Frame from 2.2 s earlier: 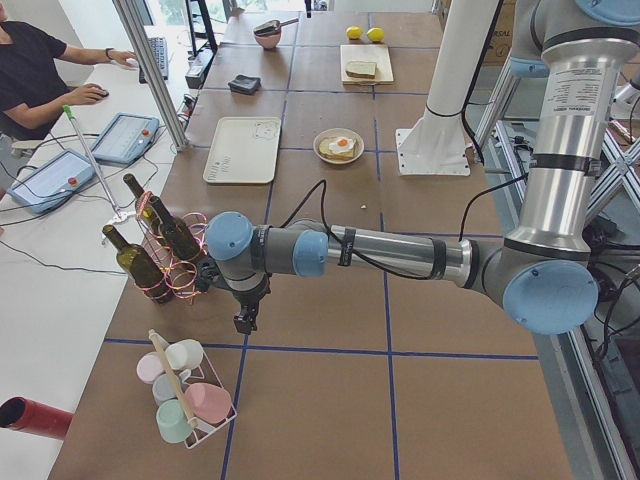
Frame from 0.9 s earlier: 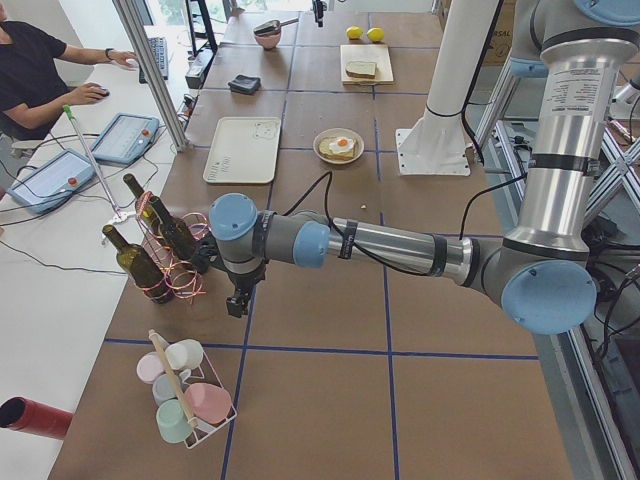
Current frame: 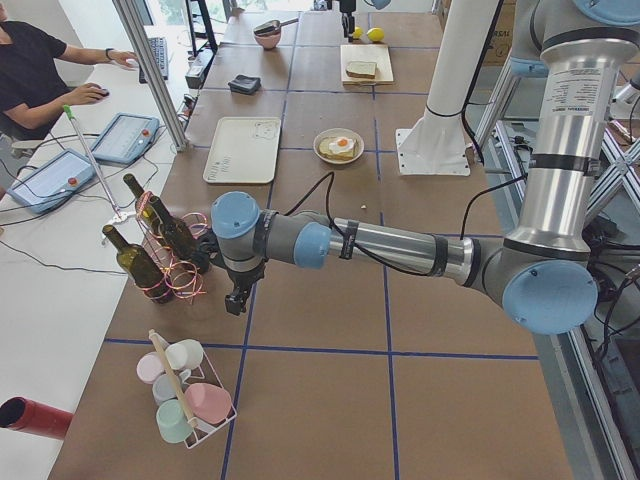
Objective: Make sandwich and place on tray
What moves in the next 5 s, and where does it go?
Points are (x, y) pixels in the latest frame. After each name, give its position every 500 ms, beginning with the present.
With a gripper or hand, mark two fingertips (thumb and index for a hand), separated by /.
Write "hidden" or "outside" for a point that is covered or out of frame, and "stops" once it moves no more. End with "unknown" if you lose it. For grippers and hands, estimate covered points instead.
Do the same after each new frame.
plain bread slice: (361, 69) (361, 69) (361, 69) (361, 69) (361, 69) (361, 69) (360, 70) (357, 75) (352, 84) (341, 108) (335, 129)
hand on the left: (101, 89)/(109, 93) (101, 89)/(109, 93) (101, 89)/(109, 93) (101, 89)/(109, 93) (101, 89)/(109, 93) (101, 89)/(109, 93) (101, 89)/(109, 93) (101, 89)/(109, 93) (98, 89)/(106, 92) (84, 88)/(91, 89) (75, 92)/(81, 94)
hand on the right: (132, 66)/(141, 60) (132, 66)/(141, 60) (132, 66)/(141, 60) (132, 66)/(141, 60) (132, 66)/(141, 60) (132, 66)/(141, 60) (132, 66)/(141, 60) (115, 67)/(123, 64) (101, 68)/(108, 67) outside outside
robot's right gripper: (352, 45)/(348, 41) (361, 53)/(358, 48) (360, 62)/(362, 58) (360, 66)/(362, 62) (362, 68)/(364, 64) (363, 68)/(364, 66) (363, 68)/(364, 67) (362, 67)/(363, 67) (355, 74)/(355, 74) (341, 95)/(341, 95) (339, 123)/(339, 123)

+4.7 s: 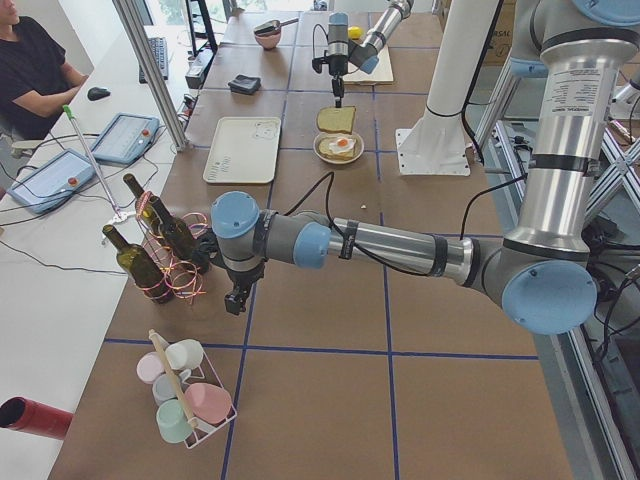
plain bread slice: (336, 120) (335, 137) (338, 141) stops
hand on the left: (77, 87)/(84, 88) (73, 95)/(79, 98) stops
robot's left gripper: (242, 309)/(259, 278) (242, 308)/(259, 277) (241, 308)/(259, 277) (241, 307)/(259, 277) (240, 298)/(258, 268) (262, 242)/(275, 216) (294, 189)/(298, 164) (314, 172)/(317, 150) (333, 170)/(334, 153) (338, 167)/(339, 159) (339, 167)/(340, 161)
robot's right gripper: (339, 111)/(339, 111) (338, 128)/(338, 128) (340, 132)/(340, 132) (342, 132)/(342, 132) (339, 124)/(342, 127) (312, 97)/(320, 98) (301, 87)/(308, 85) (307, 76)/(309, 69) (313, 68)/(313, 60) stops

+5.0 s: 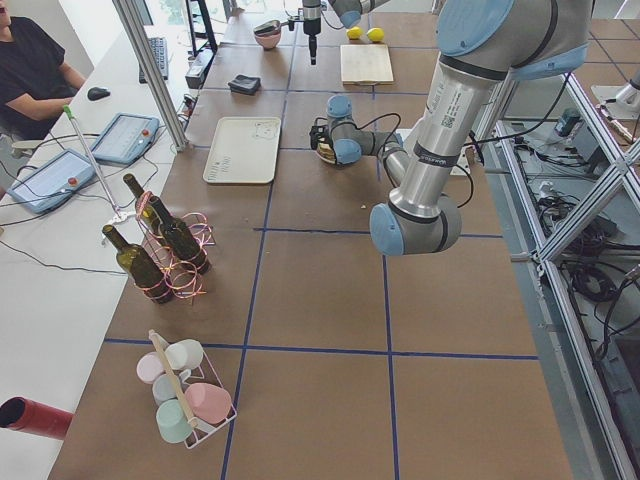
plain bread slice: (338, 141) (338, 141) (335, 138) (330, 134) (295, 133) (257, 133) (242, 139) stops
round cream plate: (338, 146) (338, 146) (335, 143) (330, 138) (296, 137) (258, 137) (244, 143) stops
bread slice topped with fried egg: (338, 147) (338, 147) (335, 144) (330, 139) (296, 138) (258, 138) (243, 144) stops
hand on the left: (70, 97)/(76, 100) (70, 97)/(76, 100) (70, 97)/(76, 100) (70, 97)/(76, 100) (70, 97)/(76, 100) (70, 97)/(76, 100) (70, 97)/(76, 100) (70, 96)/(76, 99) (64, 90)/(70, 91) (38, 64)/(44, 62) (12, 38)/(18, 33)
robot's left gripper: (339, 167)/(339, 161) (339, 168)/(339, 163) (339, 166)/(339, 163) (333, 153)/(333, 152) (315, 146)/(314, 145) (277, 147)/(276, 146) (263, 154)/(262, 153) (262, 157)/(261, 155) (266, 164)/(263, 160) (279, 190)/(278, 184) (265, 249)/(268, 243)
robot's right gripper: (315, 67)/(315, 60) (316, 67)/(315, 59) (317, 66)/(317, 58) (318, 65)/(318, 58) (318, 65)/(318, 57) (318, 65)/(318, 57) (318, 65)/(318, 57) (318, 65)/(318, 57) (318, 65)/(318, 58) (314, 57)/(315, 49) (312, 32)/(310, 23)

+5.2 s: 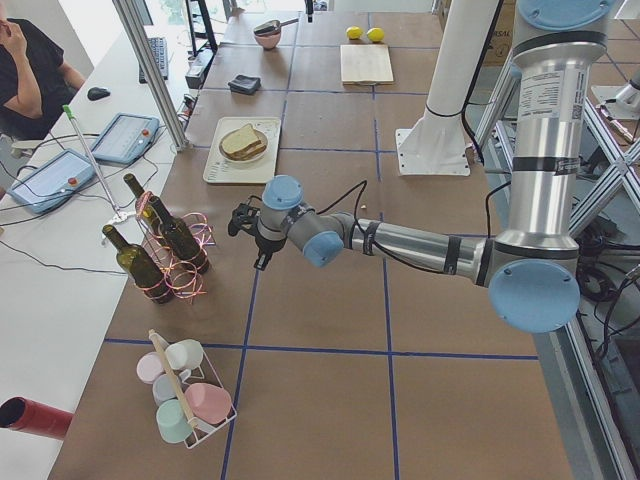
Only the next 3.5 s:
hand on the left: (3, 29)/(9, 22) (38, 74)/(44, 72) (63, 107)/(68, 110) (61, 108)/(67, 111) (59, 110)/(65, 113) (58, 112)/(63, 115) stops
robot's left gripper: (262, 268)/(265, 261) (265, 287)/(268, 279) (278, 298)/(287, 271) (286, 307)/(297, 275) (279, 307)/(289, 274) (284, 324)/(293, 290) (291, 334)/(302, 300) (290, 333)/(301, 299)

